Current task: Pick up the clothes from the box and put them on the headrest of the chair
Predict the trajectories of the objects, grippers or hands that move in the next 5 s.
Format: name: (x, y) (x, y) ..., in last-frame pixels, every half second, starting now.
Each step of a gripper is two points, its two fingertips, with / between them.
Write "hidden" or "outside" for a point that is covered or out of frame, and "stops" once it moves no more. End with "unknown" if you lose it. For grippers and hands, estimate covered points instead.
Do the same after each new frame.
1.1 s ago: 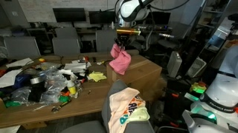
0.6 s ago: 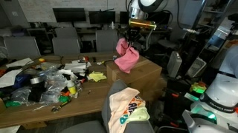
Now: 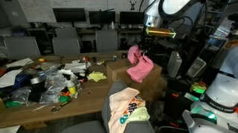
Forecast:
pink cloth: (141, 65) (147, 71) (145, 76) (141, 82) (137, 87) (133, 92) (132, 95) (130, 99) (128, 101) (127, 103) (127, 103)
gripper: (143, 55)/(142, 55) (149, 62)/(148, 62) (147, 68)/(146, 68) (144, 71)/(143, 71) (140, 77)/(140, 77) (138, 86)/(137, 87) (133, 93)/(133, 94) (133, 91)/(132, 92) (133, 94)/(133, 95) (132, 95)/(132, 96) (133, 91)/(130, 100)

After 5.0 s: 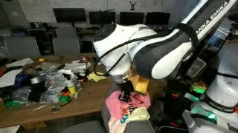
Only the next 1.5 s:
gripper: (133, 91)/(130, 100) (134, 84)/(128, 99) (135, 69)/(126, 81) (145, 56)/(134, 61)

